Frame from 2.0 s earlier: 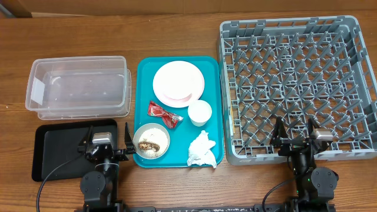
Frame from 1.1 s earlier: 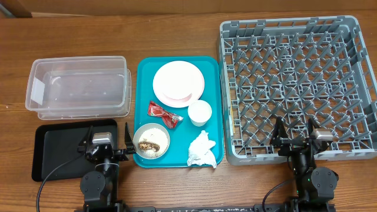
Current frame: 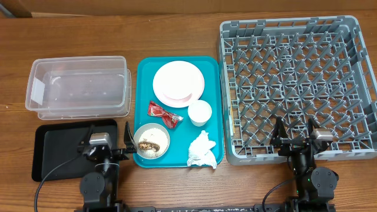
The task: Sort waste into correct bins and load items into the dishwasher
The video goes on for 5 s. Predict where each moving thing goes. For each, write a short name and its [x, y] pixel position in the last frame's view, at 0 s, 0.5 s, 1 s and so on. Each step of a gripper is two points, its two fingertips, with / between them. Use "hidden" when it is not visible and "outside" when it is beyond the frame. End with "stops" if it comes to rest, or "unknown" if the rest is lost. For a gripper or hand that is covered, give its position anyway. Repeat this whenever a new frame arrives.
robot's left gripper: [95, 125]/[126, 122] [98, 121]/[133, 126] [119, 122]/[147, 122] [152, 145]/[153, 145] [157, 138]/[168, 138] [160, 138]/[170, 138] [163, 136]/[172, 136] [169, 140]/[176, 140] [168, 142]/[174, 142] stops

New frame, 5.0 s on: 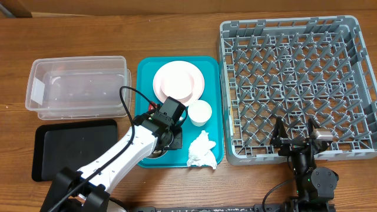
grey-white bowl: [151, 141] [151, 141] [151, 139] [149, 135] [104, 134] [80, 141] [77, 139] [76, 132] [77, 125] [80, 123] [82, 123]
robot's left gripper: [168, 142]/[173, 142] [170, 142]/[170, 142] [169, 140]/[169, 140] [166, 135]/[166, 135] [121, 124]/[121, 124] [88, 126]/[88, 126] [79, 131]/[79, 131] [74, 128]/[74, 128] [74, 123]/[74, 123] stops

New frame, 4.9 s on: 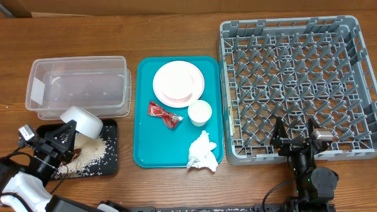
grey-white bowl: [82, 122] [84, 123] [91, 124] [110, 124] [139, 132] [153, 140] [156, 143] stops
robot's left gripper: [74, 122]/[74, 122] [75, 122]/[75, 122] [82, 126]/[82, 126] [104, 122]/[104, 122] [153, 127]/[153, 127] [174, 139]/[174, 139] [166, 142]/[175, 142] [169, 129]/[182, 129] [167, 118]/[180, 116] [166, 117]/[177, 114] [168, 120]/[168, 120]

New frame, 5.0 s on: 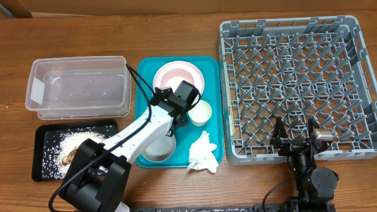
red wrapper: hidden hidden [87, 80] [84, 86] [90, 97] stops
robot's left gripper: [168, 120]/[168, 120] [143, 97]/[143, 97] [89, 89]/[89, 89] [84, 93]/[86, 89] [90, 90]/[104, 77] [150, 119]/[169, 114] [186, 134]/[206, 136] [190, 142]/[209, 146] [192, 147]/[211, 153] [187, 147]/[207, 153] [187, 149]/[204, 154]

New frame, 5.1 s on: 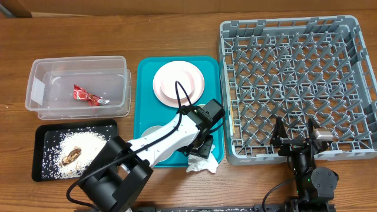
crumpled white napkin: [202, 155] [202, 156] [184, 143] [153, 120] [122, 97] [110, 90] stops
robot's left gripper: [188, 150]/[203, 154] [194, 151]/[198, 152] [196, 149]/[196, 149] [161, 107]/[161, 107] [100, 81]/[100, 81] [95, 88]/[114, 77] [136, 87]/[150, 81] [163, 88]/[178, 85] [162, 90]/[176, 86] [163, 92]/[176, 89] [166, 92]/[172, 91]

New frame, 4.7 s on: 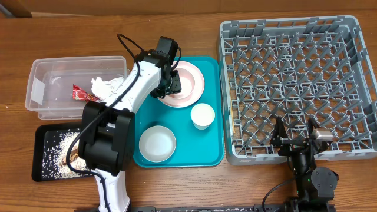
white cup: [203, 116] [203, 116] [203, 116] [203, 116] [203, 116] [203, 116] [202, 118] [200, 114] [194, 88] [200, 83] [201, 83]
robot's left gripper: [164, 92]/[175, 90] [166, 92]/[172, 91] [162, 94]/[176, 91] [165, 91]/[180, 88] [186, 116]/[201, 117] [188, 120]/[201, 121] [192, 119]/[194, 119] [188, 121]/[188, 121] [180, 87]/[180, 87] [185, 83]/[185, 83] [186, 84]/[186, 84]
robot's right gripper: [279, 118]/[311, 119] [279, 118]/[311, 119] [279, 118]/[311, 119] [279, 118]/[311, 119] [279, 118]/[311, 119] [279, 118]/[311, 119] [279, 118]/[311, 119] [273, 119]/[303, 117] [265, 118]/[292, 108] [243, 89]/[250, 79] [225, 98]/[224, 84]

